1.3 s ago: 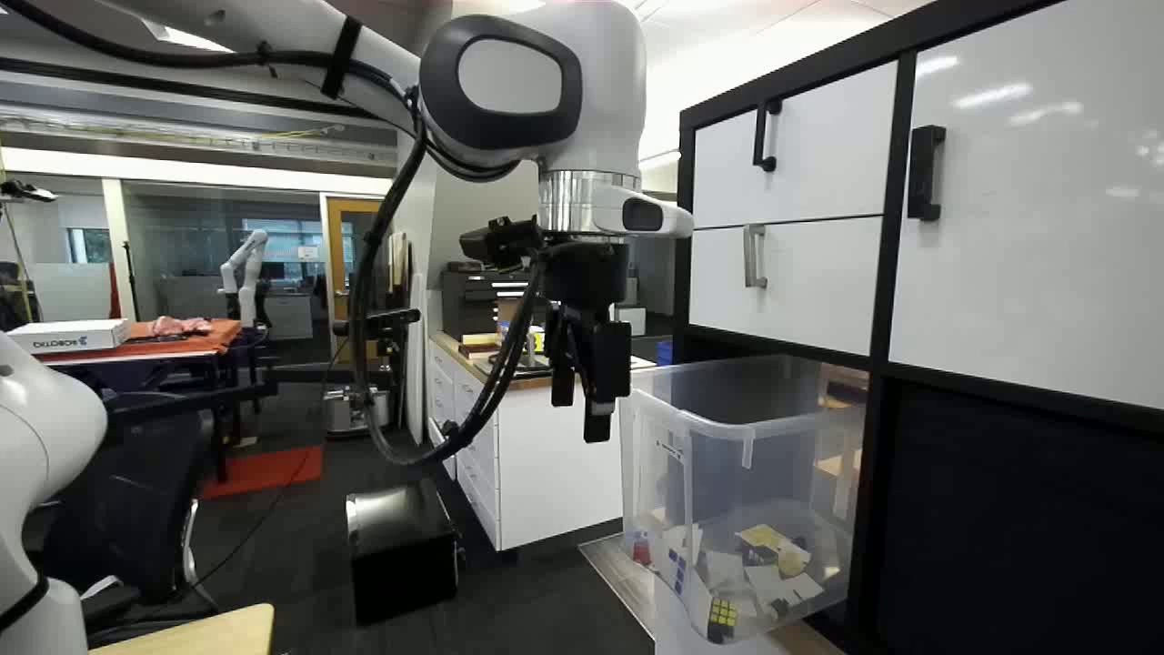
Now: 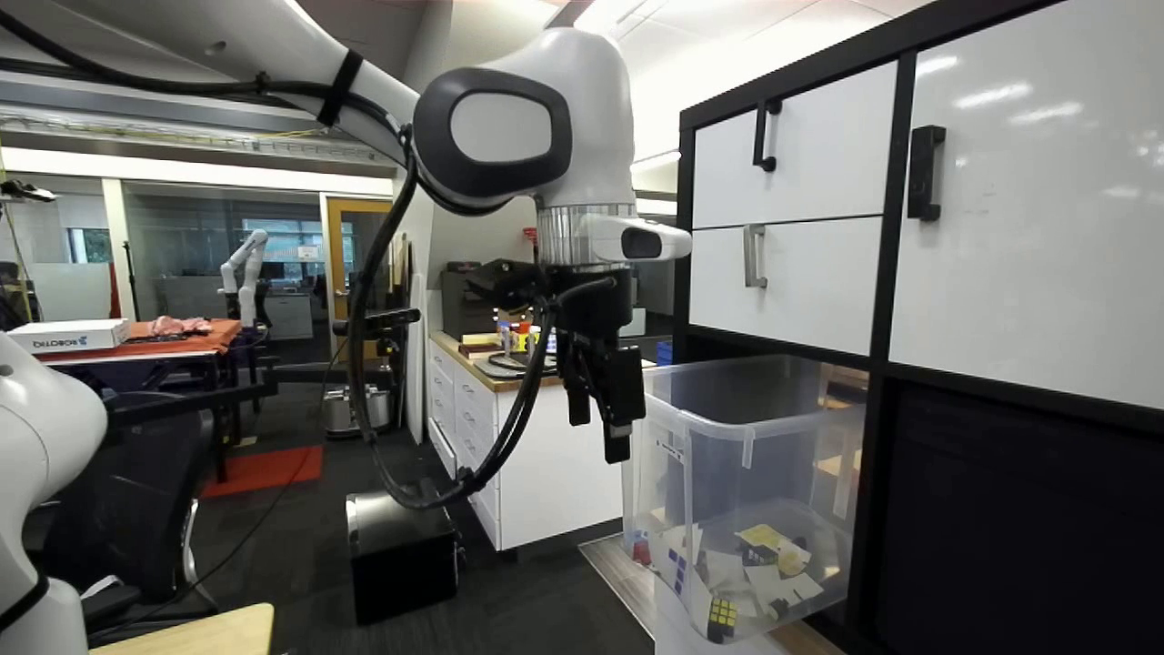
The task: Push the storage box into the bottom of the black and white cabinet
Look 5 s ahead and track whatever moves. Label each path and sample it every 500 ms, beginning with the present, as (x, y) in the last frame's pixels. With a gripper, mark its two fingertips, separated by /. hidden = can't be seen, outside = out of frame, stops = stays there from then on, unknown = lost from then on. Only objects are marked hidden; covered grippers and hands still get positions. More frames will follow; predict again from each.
clear plastic storage box: (744, 489) (744, 489) (744, 489) (744, 489) (746, 489) (756, 484) (771, 476) (786, 468) stops
black robot gripper: (580, 422)/(617, 458) (588, 442)/(623, 478) (597, 458)/(632, 494) (617, 455)/(655, 487) (636, 452)/(677, 481) (655, 447)/(697, 474) (675, 437)/(719, 460) (693, 428)/(739, 448) (691, 434)/(736, 456) (656, 439)/(701, 463) (613, 435)/(658, 458)

